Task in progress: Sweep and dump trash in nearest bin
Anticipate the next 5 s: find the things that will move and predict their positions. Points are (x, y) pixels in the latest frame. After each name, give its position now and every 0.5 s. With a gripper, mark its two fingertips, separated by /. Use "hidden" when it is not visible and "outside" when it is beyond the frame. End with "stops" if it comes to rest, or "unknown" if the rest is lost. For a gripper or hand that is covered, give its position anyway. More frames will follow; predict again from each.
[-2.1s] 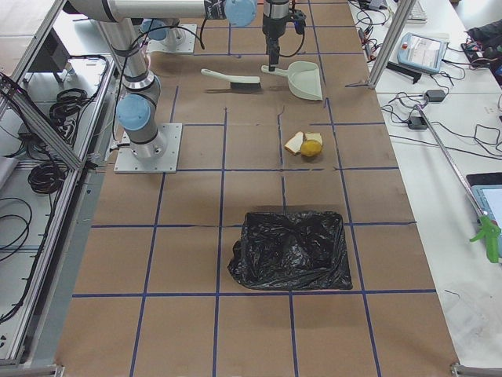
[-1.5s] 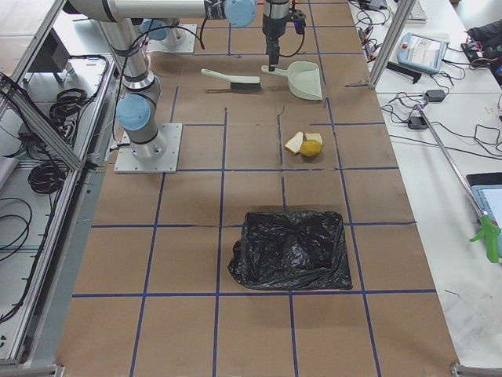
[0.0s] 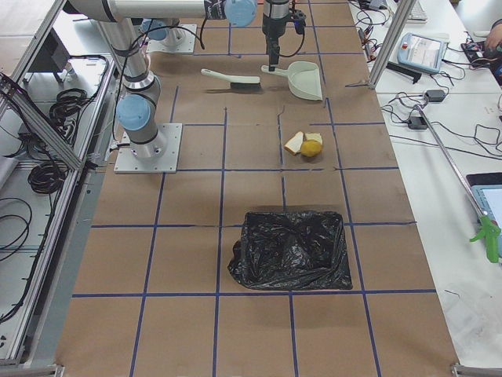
pale green hand brush: (234, 79) (234, 79) (234, 79) (234, 79) (234, 79) (234, 79) (234, 79) (234, 79) (234, 79) (234, 72) (234, 56)
robot's left gripper: outside outside outside/(269, 2) (269, 4)/(268, 13) (256, 30)/(256, 39) (234, 50)/(233, 60) (224, 61)/(225, 72) (218, 67)/(219, 78) (217, 71)/(216, 81) (213, 74)/(213, 77) (207, 57)/(207, 61)

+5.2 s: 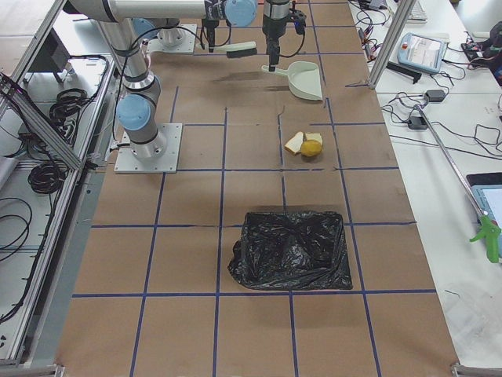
pale green hand brush: (234, 50) (244, 31) (254, 19) (260, 16) (265, 16) (265, 16) (265, 16) hidden hidden (264, 15) (264, 15)
robot's left gripper: (211, 48)/(212, 52) (228, 30)/(229, 33) (238, 18)/(239, 21) (240, 17)/(242, 20) (243, 16)/(244, 18) (245, 13)/(246, 16) (244, 14)/(245, 17) (241, 15)/(242, 18) stops
robot's right gripper: (269, 56)/(272, 71) (270, 55)/(272, 70) (270, 54)/(272, 70) (269, 55)/(271, 70) (278, 51)/(282, 66) (292, 40)/(298, 53) (289, 41)/(294, 52) (288, 46)/(292, 58) (283, 52)/(285, 64) (280, 61)/(282, 74) (278, 65)/(279, 78)

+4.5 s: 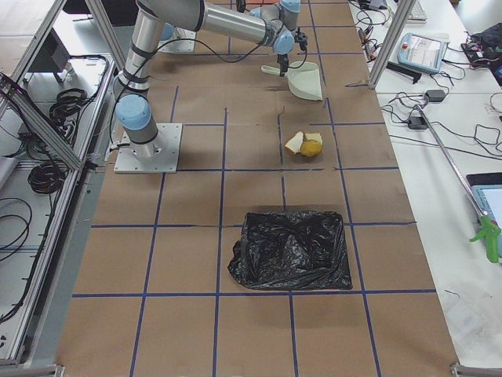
pale green hand brush: (264, 15) (264, 15) (264, 15) (264, 15) (264, 15) (263, 15) (261, 19) (259, 22) hidden hidden (267, 37)
pale green dustpan: (300, 79) (300, 79) (300, 79) (301, 78) (302, 76) (304, 73) (311, 67) (318, 64) (328, 87) (322, 114) (317, 142)
robot's left gripper: (239, 17)/(240, 20) (238, 17)/(239, 20) (238, 17)/(239, 20) (238, 18)/(238, 20) (236, 18)/(237, 21) (236, 18)/(236, 21) (237, 19)/(237, 22) (237, 19)/(238, 22) (239, 20)/(239, 23) (239, 24)/(240, 27) (245, 30)/(244, 33)
robot's right gripper: (280, 62)/(282, 75) (278, 65)/(279, 78) (277, 65)/(278, 78) (278, 67)/(278, 78) (277, 72)/(277, 78) (281, 67)/(281, 72) (289, 56)/(290, 60) (293, 59)/(295, 64) (299, 78)/(303, 83) (304, 113)/(311, 118) (303, 154)/(311, 158)

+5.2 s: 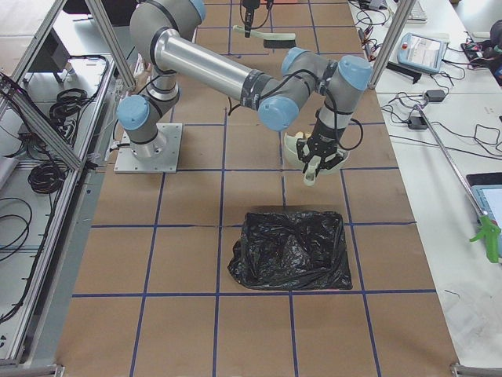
pale green hand brush: (267, 37) (274, 49) (280, 61) (287, 74) (291, 91) (295, 108) (295, 121) (292, 130) (289, 138) (285, 144) (281, 149)
pale green dustpan: (315, 154) (312, 163) (309, 172) (306, 180) (305, 180) (303, 180) (303, 179) (304, 177) stops
white bread slice: (294, 143) (294, 143) (294, 143) (294, 143) (294, 143) (294, 143) (294, 145) (294, 148) (292, 154) (292, 162) (292, 167)
round yellow potato: hidden hidden hidden (311, 148) (311, 148) (311, 148) (311, 149) (311, 151) (310, 155) (310, 161) (310, 165)
robot's left gripper: (248, 33)/(247, 36) (249, 39)/(248, 42) (256, 50)/(255, 53) (269, 67)/(267, 71) (278, 90)/(276, 94) (279, 106)/(278, 111) (279, 112)/(278, 116) (275, 118)/(275, 122) (271, 132)/(271, 136) (264, 142)/(263, 146) (256, 149)/(256, 151)
robot's right gripper: (304, 170)/(314, 173) (312, 193)/(321, 195) (309, 198)/(317, 200) (304, 198)/(313, 199) (303, 196)/(311, 197) (304, 197)/(313, 197) (306, 197)/(314, 197) (307, 193)/(315, 194) stops

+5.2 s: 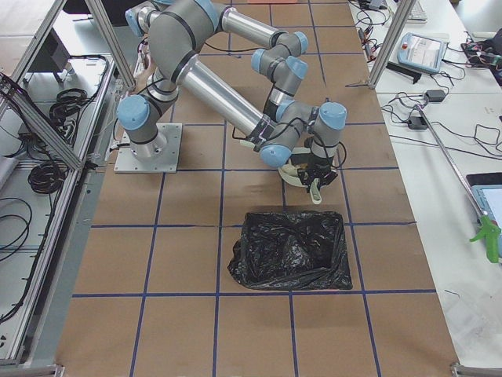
pale green hand brush: (280, 151) (282, 145) (284, 139) (286, 136) (287, 138) (285, 144) (284, 149) (286, 144) (289, 133) (293, 114) (297, 65)
robot's left gripper: (257, 149)/(257, 151) (260, 139)/(261, 141) (259, 132)/(260, 135) (262, 133)/(262, 136) (264, 128)/(265, 133) (260, 134)/(261, 138) (260, 147)/(262, 150) (264, 151)/(266, 154) (265, 140)/(267, 143) (269, 106)/(270, 110) (272, 63)/(272, 67)

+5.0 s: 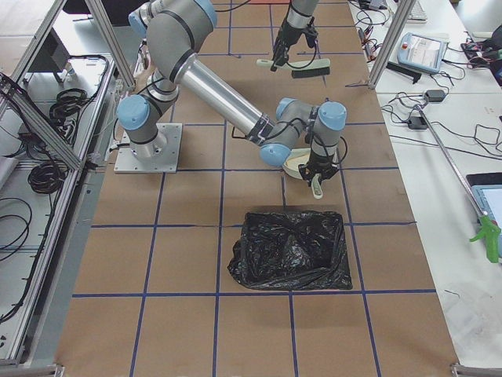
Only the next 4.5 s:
pale green hand brush: (299, 67) (279, 52) (260, 47) (243, 56) (225, 66) (213, 73) (211, 76) stops
pale green dustpan: (306, 167) (304, 154) (300, 150) (293, 160) (286, 171) (281, 190) (279, 225) (278, 256) (283, 257) (288, 258)
white bread slice: (298, 163) (296, 150) (293, 145) (286, 155) (280, 165) (275, 184) (273, 219) (272, 250) (275, 249) (278, 248)
robot's left gripper: (272, 68)/(273, 72) (258, 42)/(259, 46) (234, 48)/(235, 52) (218, 59)/(218, 62) (199, 63)/(199, 67) (191, 67)/(190, 70) (190, 72)/(189, 75) stops
robot's right gripper: (310, 185)/(318, 185) (307, 173)/(315, 173) (307, 163)/(316, 163) (303, 178)/(312, 178) (296, 188)/(307, 188) (286, 213)/(297, 213) (286, 256)/(297, 256) (285, 292)/(297, 292) (298, 287)/(310, 287) (303, 283)/(315, 284)

